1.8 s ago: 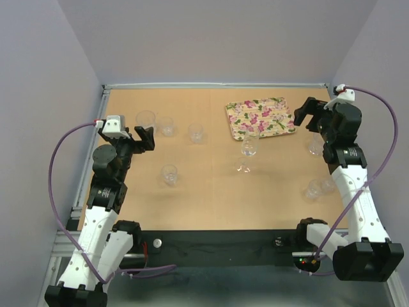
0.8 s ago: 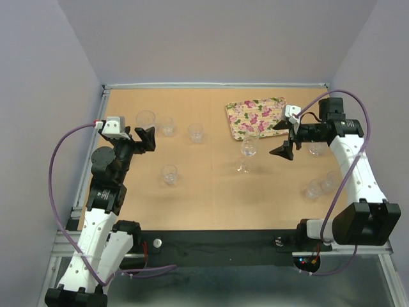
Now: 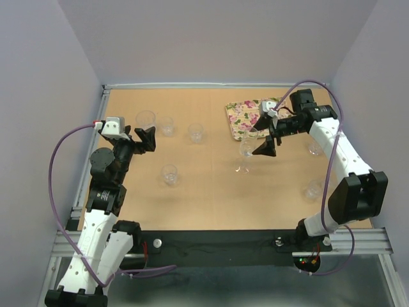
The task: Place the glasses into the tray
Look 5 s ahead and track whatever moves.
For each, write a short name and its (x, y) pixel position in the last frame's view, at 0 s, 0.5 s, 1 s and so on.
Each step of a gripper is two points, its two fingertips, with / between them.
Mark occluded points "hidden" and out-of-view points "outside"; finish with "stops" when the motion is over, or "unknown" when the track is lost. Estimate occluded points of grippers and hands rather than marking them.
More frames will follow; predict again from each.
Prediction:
clear stemmed champagne flute: (247, 149) (247, 149) (247, 149) (250, 129) (263, 107) (275, 93) (280, 89) (285, 86) stops
robot's right gripper: (251, 153)/(250, 132) (246, 150)/(245, 131) (245, 144)/(245, 132) (246, 124)/(249, 113) (253, 93)/(260, 85) (273, 78)/(282, 72) (276, 77)/(286, 72) (281, 75)/(292, 70) (280, 74)/(296, 68) (283, 70)/(302, 63) (285, 81)/(306, 72)

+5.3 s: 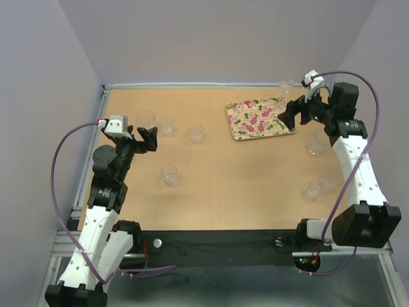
large clear tumbler: (147, 123) (147, 123) (147, 123) (147, 123) (147, 123) (147, 123) (141, 106) (166, 103) (201, 101) (229, 99) (234, 101)
robot's left gripper: (132, 125)/(155, 127) (133, 126)/(156, 127) (137, 131)/(158, 129) (131, 125)/(148, 118) (132, 124)/(142, 119) (137, 122)/(137, 122) (125, 102)/(125, 102) (154, 103)/(154, 103) (194, 98)/(194, 98) (224, 95)/(224, 95) (226, 98)/(226, 98)
robot's right gripper: (278, 115)/(295, 103) (267, 155)/(279, 142) (267, 160)/(279, 145) stops

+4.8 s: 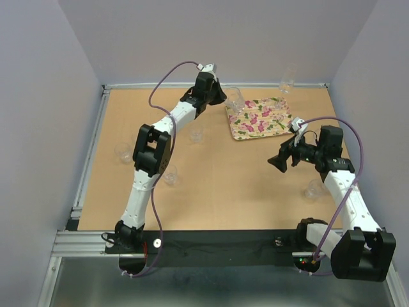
robot's left gripper: (226, 97)/(226, 97) (226, 99)/(226, 99) (223, 102)/(226, 101) (222, 100)/(236, 95) (206, 84)/(226, 83) (151, 101)/(175, 102) (142, 125)/(166, 128) stops
robot's right gripper: (267, 159)/(280, 145) (267, 159)/(280, 145) (267, 159)/(280, 145) (268, 159)/(281, 145) (274, 156)/(288, 143) (277, 155)/(292, 143) (294, 130)/(315, 124) (305, 130)/(321, 129) (311, 135)/(318, 134) (312, 141)/(316, 141) (310, 140)/(311, 140)

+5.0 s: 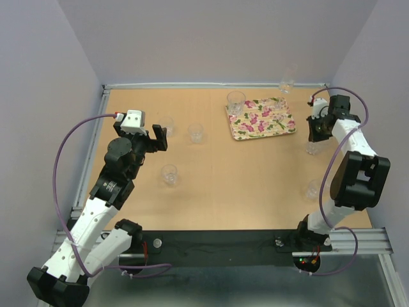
large clear tumbler: (316, 142) (293, 135) (278, 128) (271, 124) (265, 120) (260, 117) (257, 112) (256, 107) stops
robot's right gripper: (310, 140)/(311, 140) (287, 132)/(288, 131) (276, 129)/(276, 128) (268, 126)/(269, 125) (262, 124)/(263, 124) (258, 120)/(258, 120) (255, 116)/(255, 115) (253, 112)/(253, 111) (251, 108)/(251, 108) (250, 109)/(251, 108) (248, 108)/(251, 104)

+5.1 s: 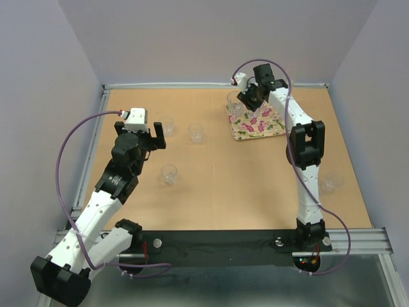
robot's right gripper: (248, 109)/(252, 103) (248, 104)/(258, 91) (250, 105)/(262, 89) (259, 128)/(271, 112) (284, 146)/(300, 134) (306, 153)/(327, 147) (319, 167)/(337, 164) (327, 172)/(334, 171) (325, 177)/(330, 176) (326, 178)/(332, 177) (326, 181)/(329, 181)

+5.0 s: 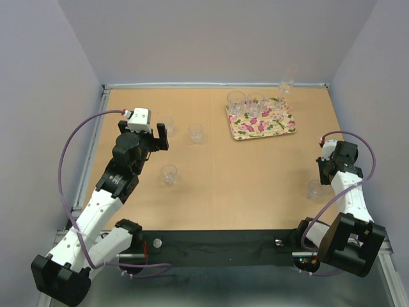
small clear glass: (331, 182) (330, 178) (327, 160) (319, 140) (305, 130) (290, 126) (276, 120) (269, 114) stops
robot's right gripper: (326, 181)/(330, 180) (326, 180)/(327, 180) (325, 154)/(326, 154) (315, 138)/(316, 138) (300, 132)/(301, 131) (288, 129)/(288, 128) (275, 124)/(275, 123) (268, 116)/(268, 115) (269, 116)/(269, 115) (269, 116)/(270, 111) (269, 115)/(273, 101)

